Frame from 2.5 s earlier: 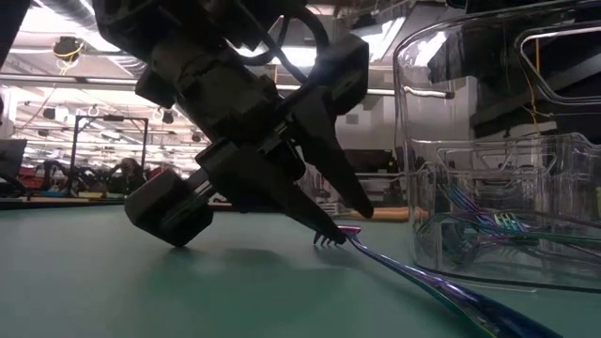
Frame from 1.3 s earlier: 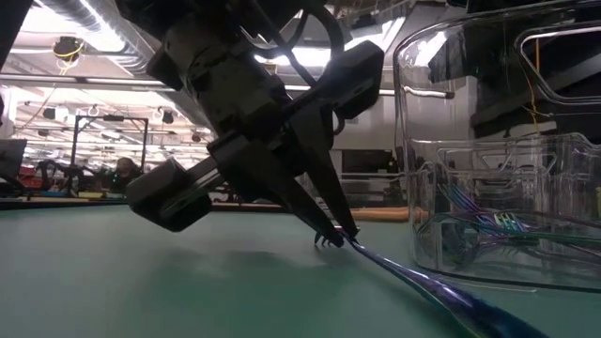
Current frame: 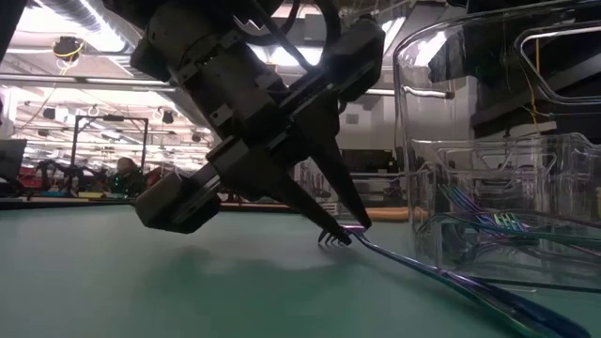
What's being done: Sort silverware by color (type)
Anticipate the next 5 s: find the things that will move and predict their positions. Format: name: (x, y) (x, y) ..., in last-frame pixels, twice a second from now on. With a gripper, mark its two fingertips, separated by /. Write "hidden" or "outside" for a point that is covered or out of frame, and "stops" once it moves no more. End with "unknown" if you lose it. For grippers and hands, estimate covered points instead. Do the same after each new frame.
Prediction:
iridescent fork: (462, 287) (462, 287) (462, 287) (477, 292) (470, 285) (490, 268) (470, 243) (441, 117) hidden hidden hidden
robot's left gripper: (348, 234)/(361, 223) (344, 239)/(371, 215) (352, 247)/(378, 222) (369, 256)/(394, 231) (371, 255)/(379, 247) (382, 239)/(382, 238) (375, 202)/(375, 202) (365, 99)/(365, 99) outside outside (483, 59)/(483, 59)
robot's right gripper: (427, 71)/(427, 80) (427, 71)/(427, 80) (427, 71)/(427, 80) (427, 71)/(427, 80) (427, 71)/(426, 80) (429, 71)/(428, 80) (430, 70)/(429, 79) (436, 46)/(434, 57) outside outside (491, 18)/(480, 28)

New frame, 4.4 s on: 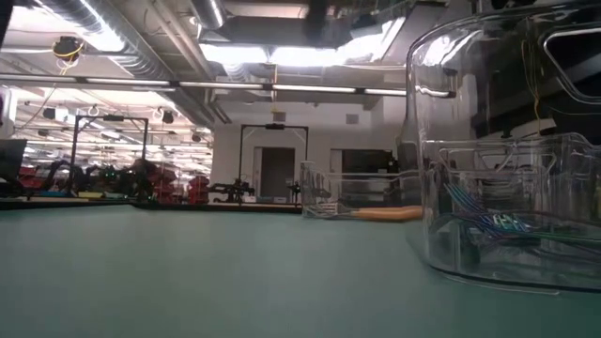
iridescent fork: hidden hidden hidden (489, 173) (493, 226) (502, 241) stops
robot's left gripper: outside (483, 36)/(483, 35) (460, 105)/(460, 105) (429, 140)/(429, 140) (422, 145)/(432, 136) (423, 95)/(434, 83) outside outside (143, 19)/(138, 12) (145, 39)/(140, 34) (155, 53)/(151, 48)
robot's right gripper: outside (490, 13)/(479, 23) (505, 20)/(491, 30) (513, 41)/(498, 50) (513, 41)/(498, 50) (515, 31)/(500, 40) outside/(508, 11) (509, 2)/(496, 14) outside/(492, 6) outside/(511, 7) (516, 21)/(506, 31)

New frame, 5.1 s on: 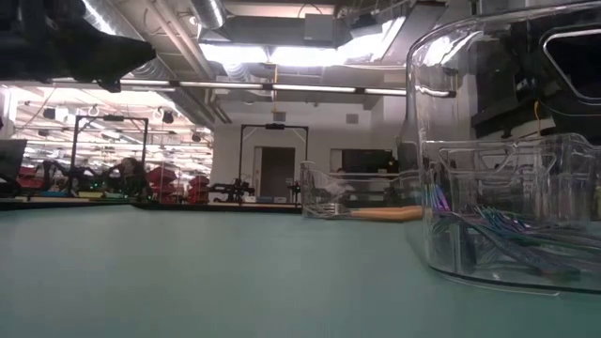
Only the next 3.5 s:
robot's left gripper: (156, 53)/(153, 49) (160, 58)/(157, 54) (160, 58)/(157, 54) (160, 65)/(157, 61) stops
robot's right gripper: (514, 30)/(503, 40) (488, 44)/(483, 51) (468, 90)/(464, 95) (468, 95)/(464, 99) stops

